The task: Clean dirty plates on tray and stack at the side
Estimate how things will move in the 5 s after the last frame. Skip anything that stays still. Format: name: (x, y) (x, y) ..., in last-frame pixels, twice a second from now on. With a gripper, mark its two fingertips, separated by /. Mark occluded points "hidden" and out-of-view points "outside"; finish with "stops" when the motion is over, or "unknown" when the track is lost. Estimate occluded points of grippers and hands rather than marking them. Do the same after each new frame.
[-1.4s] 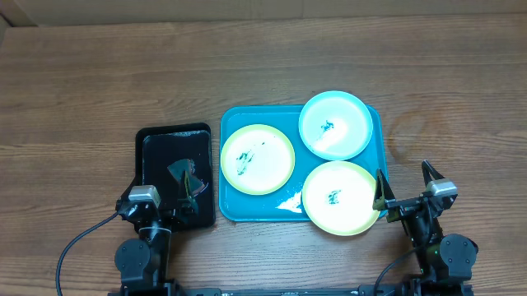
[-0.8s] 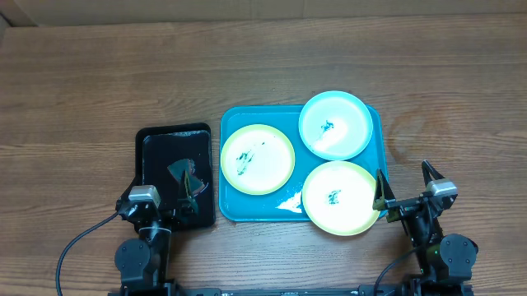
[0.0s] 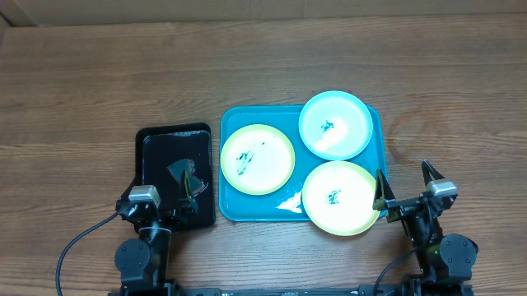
robot's right gripper: (377, 169)/(421, 162) (377, 169)/(421, 162) (377, 169)/(421, 162) (377, 169)/(421, 162) (377, 169)/(421, 162) (377, 169)/(421, 162) (377, 169)/(421, 162) (377, 169)/(421, 162) (377, 168)/(423, 160) (379, 131)/(427, 122) (366, 142)/(407, 153)

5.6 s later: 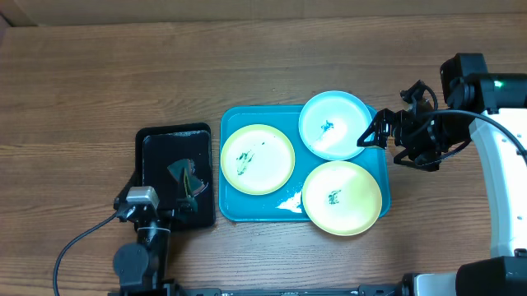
robot's left gripper: (138, 172)/(181, 169) (143, 162)/(187, 161) (151, 136)/(192, 132) (164, 143)/(202, 137) (166, 147)/(203, 140) (166, 148)/(203, 141) (164, 150)/(201, 143) (165, 150)/(199, 143) (176, 166)/(181, 165) (185, 182)/(196, 177) (170, 186)/(188, 174)
robot's right gripper: (356, 144)/(392, 160) (332, 150)/(369, 157) (288, 147)/(327, 149) (285, 136)/(324, 138) (268, 152)/(301, 153) (270, 156)/(298, 160) (277, 158)/(295, 162) (286, 162)/(287, 163) stops

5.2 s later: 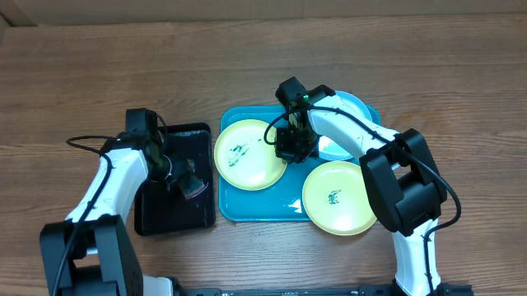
yellow plate: (250, 155) (250, 155) (250, 155) (250, 155) (250, 155) (251, 155) (258, 155) (262, 155) stops
green and pink sponge: (186, 177) (189, 178) (185, 165) (185, 166) (193, 162) (210, 155) (234, 148) (241, 151) (254, 153) (267, 148) (272, 146)
robot's left gripper: (169, 183)/(187, 172) (185, 178)/(186, 178) (181, 165)/(181, 165) (183, 166)/(183, 166) (185, 165)/(186, 165) (209, 148)/(210, 148) (231, 146)/(232, 146) (245, 153)/(245, 153) (252, 147)/(252, 147) (273, 150)/(273, 150) (274, 146)/(274, 146)
robot's right gripper: (288, 163)/(289, 164) (288, 163)/(289, 164) (288, 163)/(289, 164) (288, 163)/(289, 163) (288, 163)/(289, 163) (289, 164)/(289, 164) (299, 165)/(300, 165) (301, 164)/(301, 164) stops

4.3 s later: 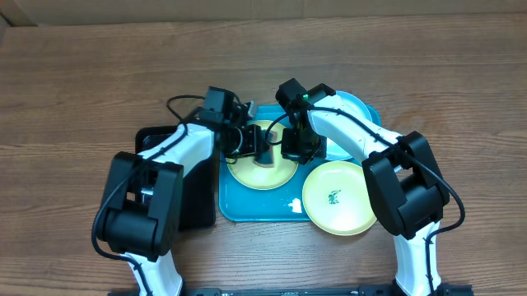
green and pink sponge: (264, 149) (270, 147) (276, 145) (253, 148) (264, 148) (283, 145) (286, 146) (282, 158) (275, 163) (265, 160) (256, 157)
robot's left gripper: (267, 147)/(267, 147) (268, 150)/(268, 150) (271, 142)/(272, 142) (237, 144)/(237, 144) (275, 143)/(275, 143) (282, 143)/(283, 143) (294, 140)/(294, 140) (284, 162)/(284, 162) (279, 148)/(279, 148) (246, 146)/(246, 146) (271, 160)/(271, 160)

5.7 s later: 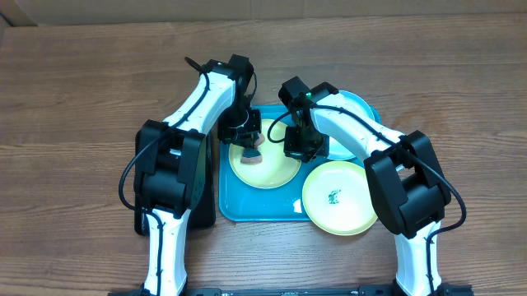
yellow plate: (265, 154) (264, 154) (263, 154) (258, 152) (253, 150) (249, 148) (236, 101) (268, 97) (301, 99) (299, 106) (297, 113)
green and pink sponge: (252, 149) (228, 151) (204, 154) (196, 163) (188, 172) (179, 182) stops
robot's left gripper: (249, 146)/(249, 146) (241, 143)/(241, 143) (200, 148)/(200, 148) (177, 166)/(177, 166) (174, 179)/(174, 179) stops
robot's right gripper: (303, 162)/(304, 162) (302, 162)/(302, 162) (301, 160)/(301, 160) (307, 144)/(308, 144) (327, 135)/(327, 135) (288, 150)/(289, 150) (276, 113)/(276, 114) (311, 111)/(312, 111) (344, 105)/(345, 105) (346, 111)/(346, 111) (322, 113)/(323, 113)

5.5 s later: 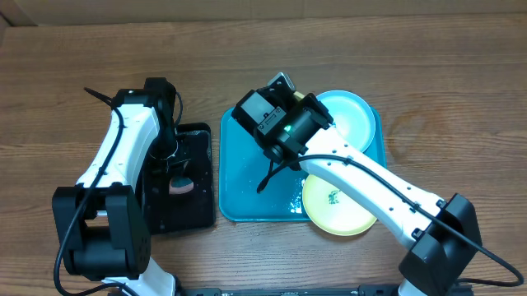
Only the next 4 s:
yellow plate: (295, 120) (283, 124) (283, 123) (278, 131) (283, 120) (356, 91) (445, 93) (444, 110) (443, 111)
robot's right gripper: (318, 107)/(319, 107) (301, 104)/(301, 104) (299, 106)/(299, 105) (302, 114)/(302, 114) (305, 128)/(306, 128) (395, 99)/(395, 99) (477, 134)/(477, 134) (467, 132)/(478, 149) (432, 103)/(455, 118)

